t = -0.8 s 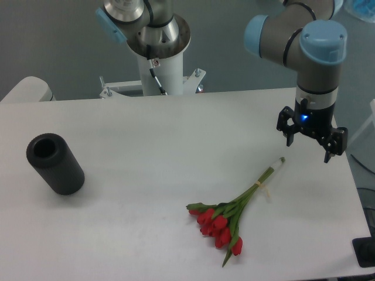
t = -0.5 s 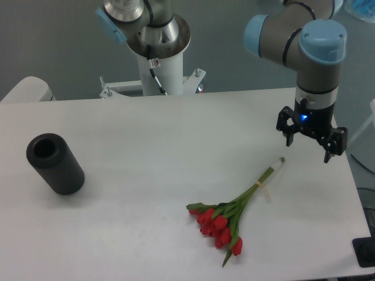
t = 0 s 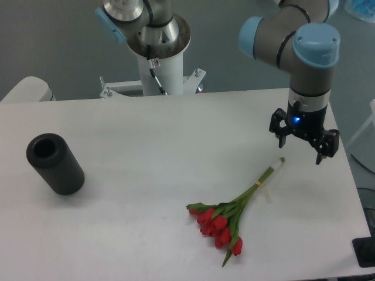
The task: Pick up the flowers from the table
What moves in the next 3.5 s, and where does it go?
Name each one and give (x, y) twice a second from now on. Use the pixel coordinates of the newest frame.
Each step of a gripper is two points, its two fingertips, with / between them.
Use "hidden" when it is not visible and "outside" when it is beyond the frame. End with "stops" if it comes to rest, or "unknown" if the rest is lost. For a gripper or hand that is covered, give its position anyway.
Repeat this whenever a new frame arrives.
bouquet of red tulips: (230, 214) (230, 214) (230, 214) (230, 214) (230, 214) (230, 214) (250, 217) (288, 213)
gripper: (318, 161)/(284, 146) (283, 165)/(249, 154) (260, 182)/(229, 170) (261, 209)/(232, 193) (258, 203)/(231, 186) (247, 202)/(238, 196) (252, 201)/(250, 200) (286, 193)/(283, 192)

